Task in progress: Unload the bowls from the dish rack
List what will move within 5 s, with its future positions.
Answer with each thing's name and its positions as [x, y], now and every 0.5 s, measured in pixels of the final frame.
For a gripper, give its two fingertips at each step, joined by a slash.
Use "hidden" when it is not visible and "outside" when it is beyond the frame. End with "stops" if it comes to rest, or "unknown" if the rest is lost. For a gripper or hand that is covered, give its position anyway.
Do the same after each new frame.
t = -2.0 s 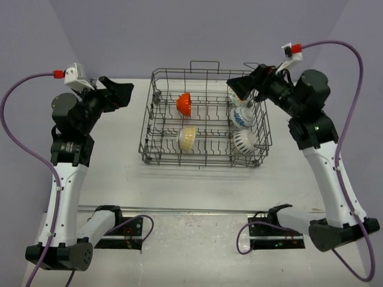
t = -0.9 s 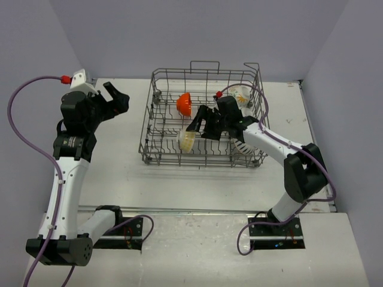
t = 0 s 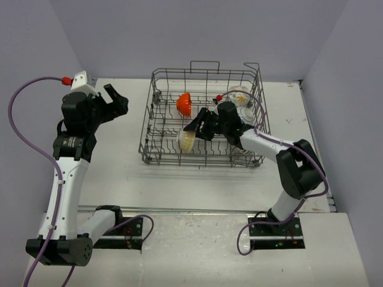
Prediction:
white bowl with dark stripes: [245, 142] [245, 142] [247, 145] [247, 145] [247, 145] [247, 145] [247, 146] [247, 151] [247, 151] [246, 151] [246, 148]
robot's left gripper: [105, 106]/[126, 99] [105, 107]/[126, 100] [110, 114]/[131, 108] [123, 125]/[137, 120] [130, 127]/[142, 123] [137, 128]/[145, 125] [146, 124]/[146, 124] [146, 122]/[146, 122] stops

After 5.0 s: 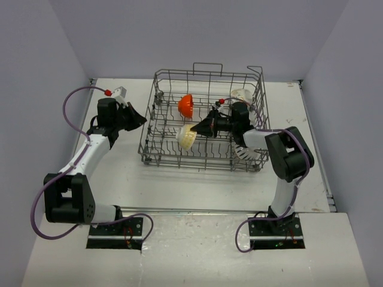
yellow patterned bowl: [186, 137] [191, 116] [200, 102] [247, 109] [288, 123] [296, 145] [296, 150] [296, 145] stops
robot's left gripper: [145, 120]/[145, 120] [145, 120]/[145, 120] [143, 124]/[146, 122] [141, 129]/[148, 126] [141, 129]/[148, 126] [140, 129]/[148, 126] [140, 129]/[149, 126] [140, 131]/[150, 127] [143, 130]/[148, 128] [147, 128]/[147, 128] [147, 130]/[147, 130]
robot's right gripper: [191, 128]/[191, 129] [196, 113]/[196, 113] [201, 103]/[201, 103] [249, 92]/[249, 92] [279, 114]/[280, 114] [290, 138]/[290, 138] [287, 143]/[288, 143] [284, 139]/[290, 142] [276, 95]/[287, 99] [225, 74]/[236, 77] [191, 84]/[197, 88]

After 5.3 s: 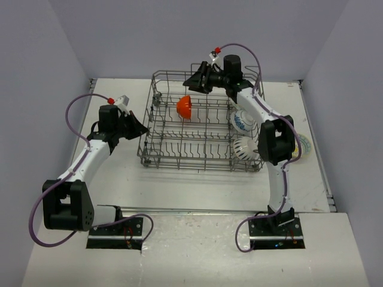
robot's right gripper: [184, 85]/[189, 89] [183, 93]/[189, 97] [180, 99]/[186, 103] [182, 103]/[189, 105] [187, 101]/[195, 103] [188, 103]/[195, 105] [192, 101]/[200, 103] [194, 103]/[201, 105] [189, 102]/[192, 104] [187, 101]/[187, 101] [188, 96]/[188, 96]

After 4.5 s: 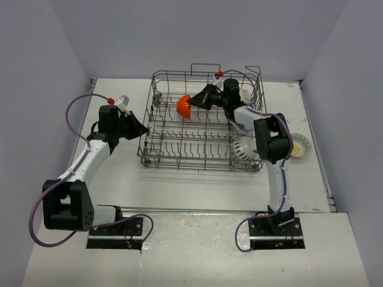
orange bowl: [184, 106] [183, 102] [179, 95] [180, 92] [199, 91] [247, 95] [291, 106] [296, 128] [296, 141] [296, 144] [295, 145]
robot's right gripper: [187, 102]/[187, 102] [188, 98]/[188, 98] [185, 86]/[185, 86] [186, 90]/[186, 90] [194, 87]/[194, 87] [225, 76]/[225, 76] [279, 95]/[279, 95] [287, 127]/[287, 127] [289, 132]/[289, 132] [288, 135]/[288, 135] [287, 138]/[287, 138]

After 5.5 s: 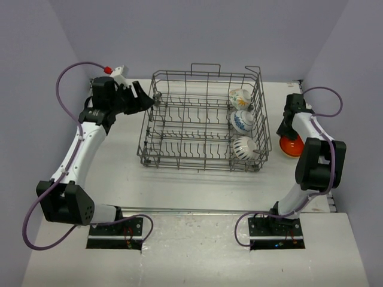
robot's left gripper: [142, 104]/[154, 102] [191, 113]/[200, 114] [222, 139]/[230, 139] [225, 146]/[233, 146] [225, 149]/[234, 149] [231, 152]/[239, 152] [232, 154]/[240, 153] [239, 150]/[247, 149] [234, 153]/[243, 151] [234, 152]/[244, 149] [231, 146]/[244, 146]
robot's right gripper: [283, 137]/[289, 139] [284, 118]/[298, 125] [271, 117]/[284, 124] [269, 125]/[270, 126] [268, 125]/[268, 125] stops

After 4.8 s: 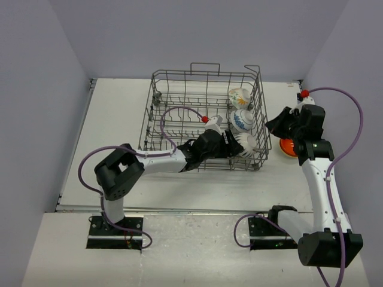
robot's left gripper: [231, 150]/[243, 148] [234, 142]/[245, 142] [244, 149]/[245, 149] [246, 149]/[246, 149] [242, 149]/[244, 149] [235, 136]/[245, 136] [220, 124]/[230, 124] [225, 133]/[234, 133] [226, 140]/[235, 140] [231, 139]/[239, 139] [233, 140]/[239, 139]

